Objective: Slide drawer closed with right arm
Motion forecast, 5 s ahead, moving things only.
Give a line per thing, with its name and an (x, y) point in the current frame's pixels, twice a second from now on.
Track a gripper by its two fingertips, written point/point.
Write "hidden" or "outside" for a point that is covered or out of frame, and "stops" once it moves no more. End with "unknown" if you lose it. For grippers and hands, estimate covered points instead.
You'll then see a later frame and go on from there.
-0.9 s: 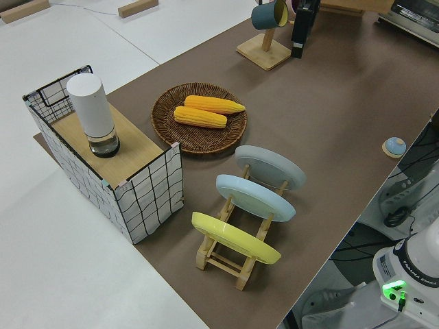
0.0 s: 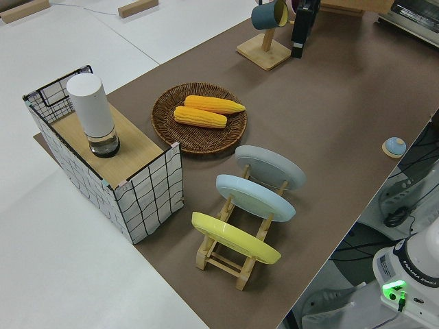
right gripper: outside outside outside outside outside (375, 12)/(379, 13) (370, 11)/(373, 12) (361, 9)/(365, 10) (353, 7)/(356, 8) outside outside

